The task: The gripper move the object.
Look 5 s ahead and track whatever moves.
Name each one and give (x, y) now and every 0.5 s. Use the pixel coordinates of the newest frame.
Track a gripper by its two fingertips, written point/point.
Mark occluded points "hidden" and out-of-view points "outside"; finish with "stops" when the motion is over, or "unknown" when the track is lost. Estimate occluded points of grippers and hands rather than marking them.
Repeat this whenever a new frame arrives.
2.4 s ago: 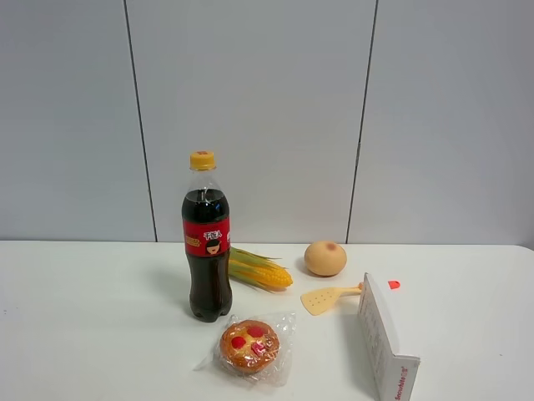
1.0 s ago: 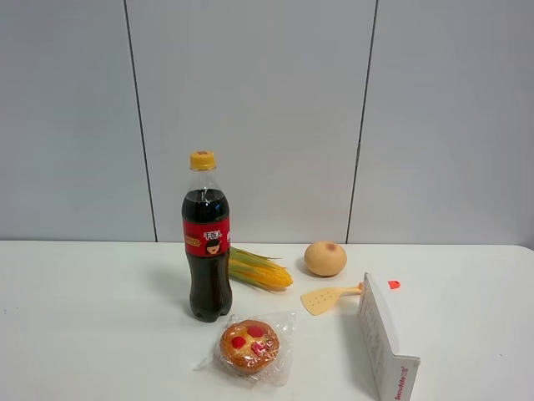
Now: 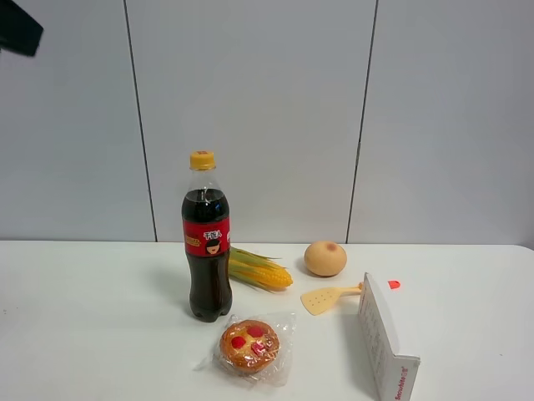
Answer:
black robot gripper: (39, 43)/(37, 41) (73, 127)/(70, 124) (106, 210)/(103, 206) (124, 211)/(120, 208) (155, 222)/(150, 218) (186, 247)/(164, 230) (202, 246)/(166, 219) (215, 240)/(180, 217) (227, 233)/(192, 212) (245, 241)/(209, 218) (251, 247)/(217, 224)

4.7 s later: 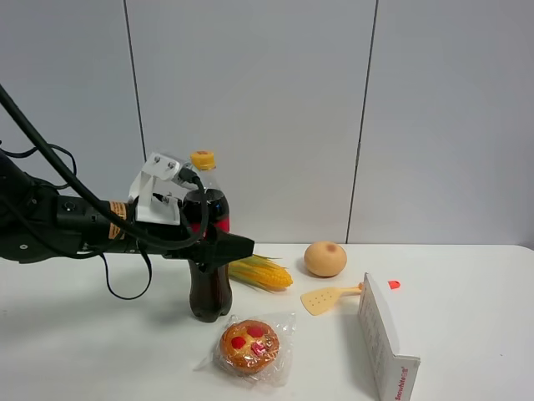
cola bottle with yellow cap: (208, 242) (208, 242) (208, 242) (209, 242) (201, 217) (195, 145) (219, 141) (255, 171) (303, 191) (331, 222) (337, 234)
black robot gripper: (253, 248)/(217, 224) (250, 246)/(218, 225) (248, 244)/(218, 225) (244, 241)/(221, 226) (235, 216)/(214, 204) (233, 143)/(209, 136) (261, 143)/(235, 134) (298, 177)/(272, 165) (350, 202)/(322, 186) (377, 234)/(352, 217) (380, 244)/(357, 227)

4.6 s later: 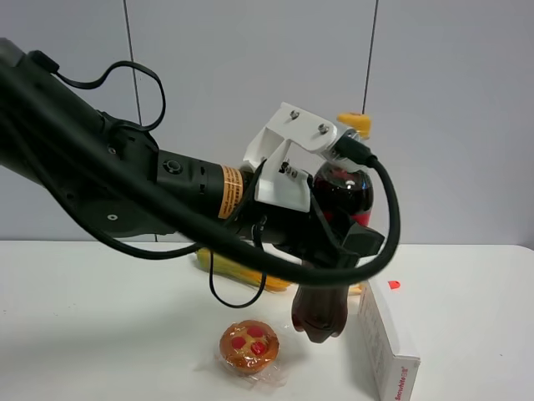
cola bottle with yellow cap: (336, 232) (337, 234) (337, 236) (334, 252) (329, 264) (328, 267) (326, 270) stops
black robot gripper: (380, 245)/(356, 227) (380, 244)/(357, 227) (380, 243)/(357, 226) (376, 259)/(353, 241) (369, 273)/(348, 253) (370, 274)/(346, 253) (375, 269)/(340, 245) (377, 264)/(335, 238) (368, 264)/(327, 238) (371, 264)/(327, 242) (360, 268)/(317, 246)

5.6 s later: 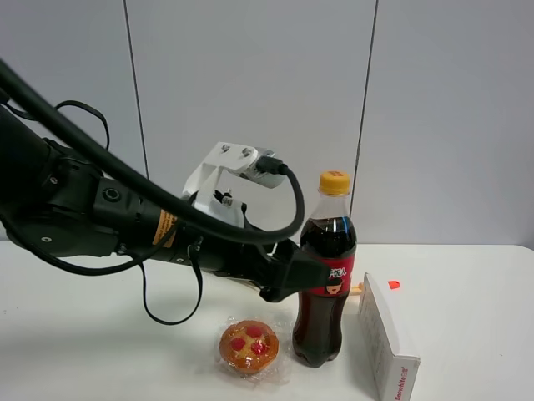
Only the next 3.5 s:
black robot gripper: (328, 277)/(290, 249) (242, 272)/(230, 261) (104, 249)/(99, 243) outside outside outside outside outside

